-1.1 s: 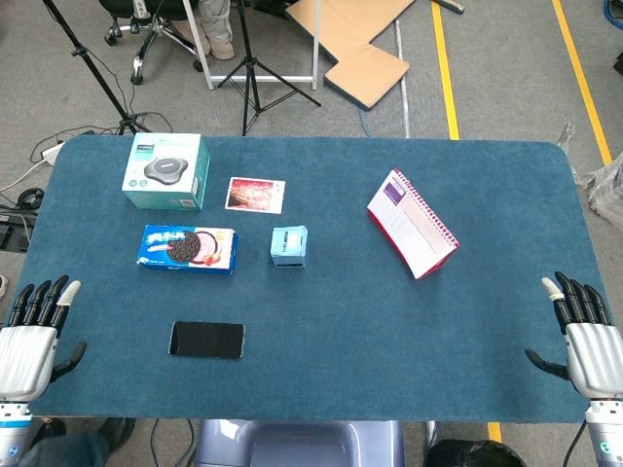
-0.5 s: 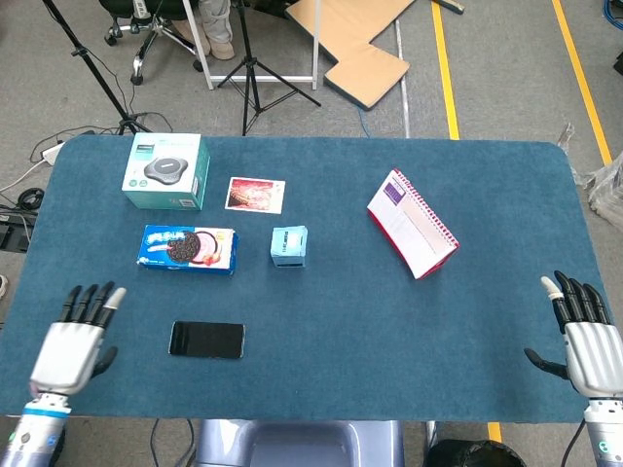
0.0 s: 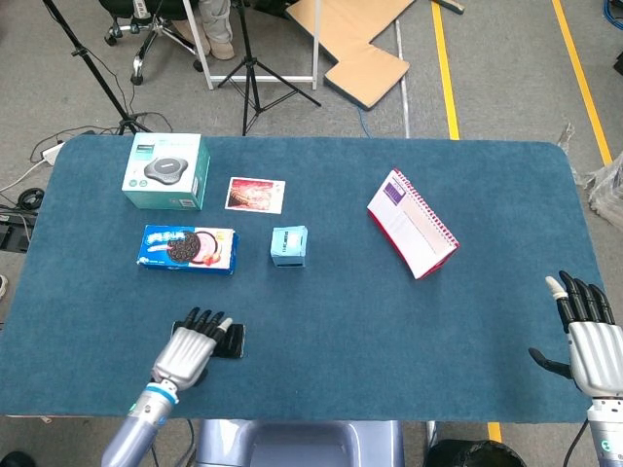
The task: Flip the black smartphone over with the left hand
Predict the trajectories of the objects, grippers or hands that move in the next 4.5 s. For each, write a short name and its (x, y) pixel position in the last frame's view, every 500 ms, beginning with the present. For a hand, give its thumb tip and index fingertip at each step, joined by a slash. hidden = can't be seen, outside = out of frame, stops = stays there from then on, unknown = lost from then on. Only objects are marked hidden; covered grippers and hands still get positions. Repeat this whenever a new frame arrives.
black and light blue smartphone: (206, 340) (206, 340) (207, 339) (209, 338) (218, 334) (228, 324) (232, 316) (214, 320) (193, 325) (191, 324)
left robot hand: (205, 373)/(231, 319) (220, 364)/(242, 312) (227, 361)/(246, 311) (231, 358)/(248, 313) (240, 353)/(253, 312) (243, 339)/(249, 295) (235, 327)/(236, 280) (213, 327)/(212, 283) (197, 332)/(195, 287) (166, 323)/(162, 271)

